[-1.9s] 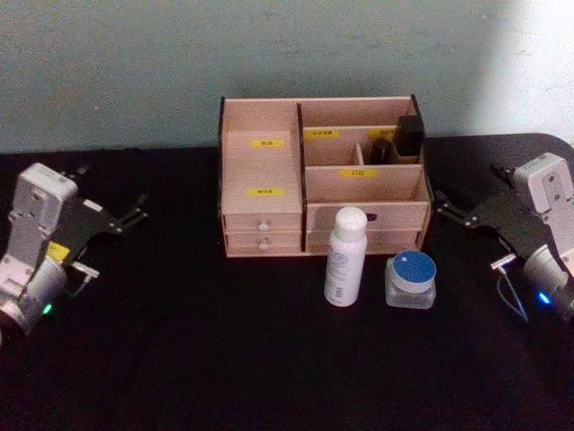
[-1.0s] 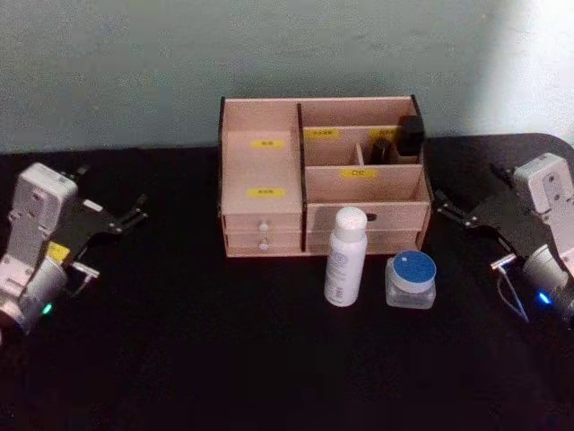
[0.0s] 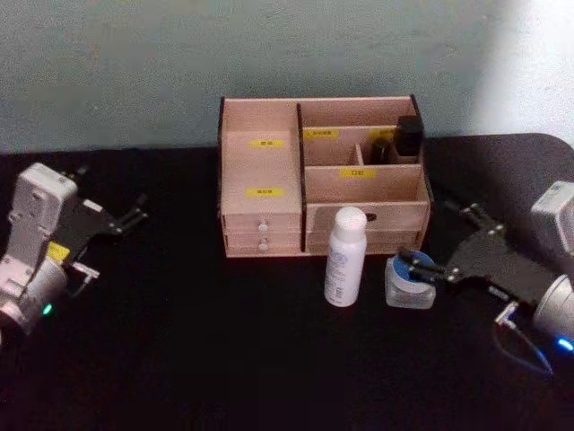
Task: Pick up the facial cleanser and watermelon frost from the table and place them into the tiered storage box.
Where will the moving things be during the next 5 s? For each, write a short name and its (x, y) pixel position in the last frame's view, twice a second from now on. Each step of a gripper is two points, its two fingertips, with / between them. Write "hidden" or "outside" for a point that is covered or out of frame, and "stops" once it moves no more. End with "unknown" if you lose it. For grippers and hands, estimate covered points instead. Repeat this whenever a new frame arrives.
white cleanser bottle: (345, 257) (345, 257) (345, 257) (345, 257) (345, 257) (346, 256) (348, 251) (354, 191) (355, 131) (348, 110) (345, 113)
robot's right gripper: (403, 249)/(445, 206) (357, 272)/(393, 228) (338, 277)/(370, 235) (329, 267)/(362, 228) (329, 266)/(362, 227) (334, 258)/(356, 233) (335, 257)/(355, 234) (344, 201)/(366, 178) (344, 121)/(369, 101) (335, 108)/(360, 90) (332, 111)/(356, 94)

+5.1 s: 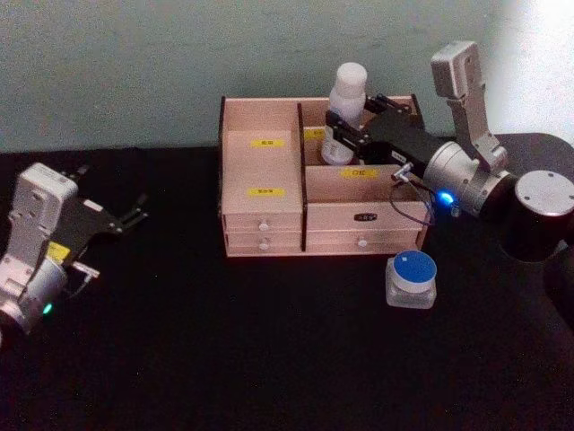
white cleanser bottle: (344, 114) (342, 127) (342, 130) (339, 135) stops
robot's right gripper: (332, 114)/(356, 97) (331, 127)/(354, 111) (331, 131)/(354, 115) (327, 133)/(358, 112) (325, 135)/(365, 107) (355, 132)/(397, 99) (404, 211)/(444, 175) (409, 265)/(448, 233) (399, 276)/(437, 244) (394, 282)/(431, 250) (393, 284)/(429, 252)

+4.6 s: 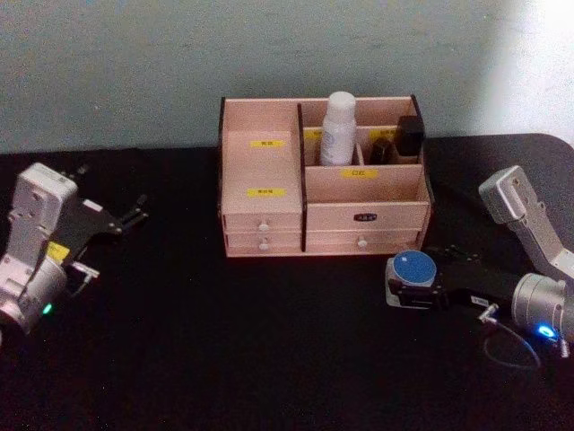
clear jar with blue lid: (411, 281) (411, 281) (411, 281) (411, 281) (411, 281) (405, 278) (389, 269) (339, 222) (299, 186) (277, 169) (272, 168)
robot's right gripper: (394, 283)/(430, 251) (393, 284)/(429, 252) (393, 284)/(429, 252) (393, 284)/(429, 252) (396, 279)/(424, 255) (397, 279)/(423, 256) (377, 269)/(400, 242) (327, 223)/(349, 194) (285, 186)/(308, 158) (264, 169)/(287, 142) (259, 166)/(282, 142)

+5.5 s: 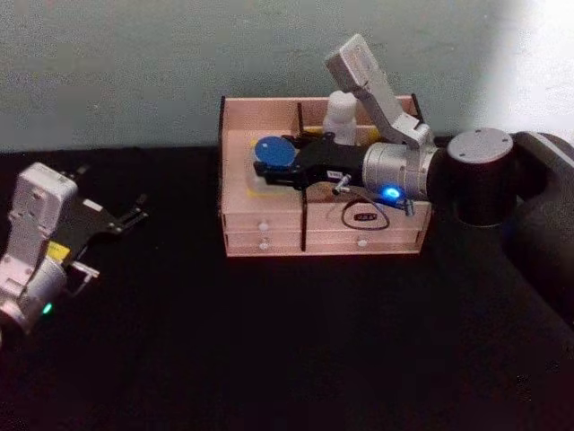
robot's right gripper: (259, 164)/(283, 141) (257, 166)/(284, 139) (255, 170)/(288, 136) (286, 158)/(321, 122) (397, 159)/(441, 127) (498, 163)/(558, 145) (487, 202)/(544, 187) (489, 200)/(545, 184) stops

